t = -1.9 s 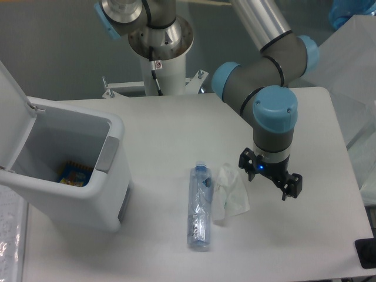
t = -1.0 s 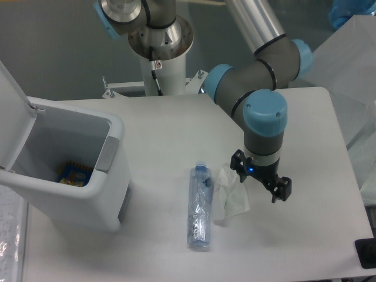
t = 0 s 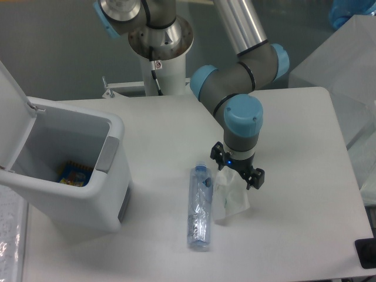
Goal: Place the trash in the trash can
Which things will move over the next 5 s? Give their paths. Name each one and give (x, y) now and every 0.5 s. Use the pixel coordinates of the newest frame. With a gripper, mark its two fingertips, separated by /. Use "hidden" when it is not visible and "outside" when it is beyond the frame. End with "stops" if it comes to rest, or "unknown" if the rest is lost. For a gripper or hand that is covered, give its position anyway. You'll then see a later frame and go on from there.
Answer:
white plastic wrapper: (230, 194) (230, 194) (230, 194) (234, 200) (239, 205) (233, 218) (212, 215) (161, 188) (98, 156) (70, 161) (70, 170)
gripper: (248, 186)/(222, 168) (237, 186)/(209, 171) (235, 188)/(214, 176) (236, 183)/(231, 180) (236, 184)/(236, 184) (236, 201)/(236, 201) (219, 195)/(219, 195) (163, 149)/(163, 149) (101, 121)/(101, 121) (76, 124)/(67, 117) (99, 139)/(65, 114)

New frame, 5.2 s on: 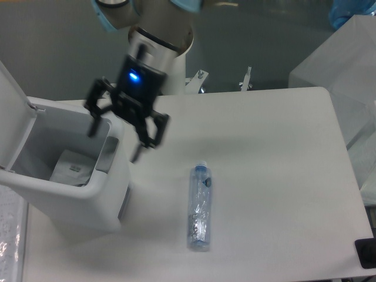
clear plastic bottle: (200, 207) (200, 207) (200, 207) (200, 207) (200, 207) (200, 207) (200, 207) (201, 208) (199, 212) (193, 222) (184, 230)
gripper: (130, 158)/(92, 135) (208, 211)/(168, 195) (225, 223)/(189, 214) (215, 227)/(182, 219) (218, 236)/(185, 230) (215, 236)/(183, 231) (214, 235)/(182, 231) (202, 234)/(190, 233) (203, 236)/(193, 234) (205, 235)/(194, 233) (190, 247)/(175, 243)

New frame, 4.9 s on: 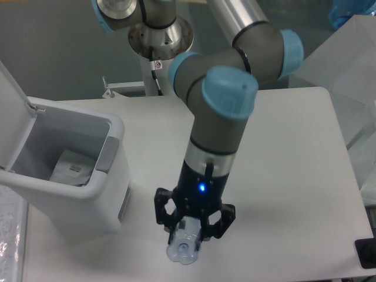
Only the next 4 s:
clear plastic bottle: (188, 231) (146, 210) (96, 166) (54, 135) (47, 136) (65, 166) (58, 166) stops
gripper: (192, 245)/(178, 241) (151, 231)/(134, 223) (98, 174)/(79, 163) (46, 136)/(31, 124) (33, 141)/(18, 126) (51, 150)/(21, 115) (136, 164)/(97, 135) (238, 183)/(197, 164) (291, 197)/(251, 186)

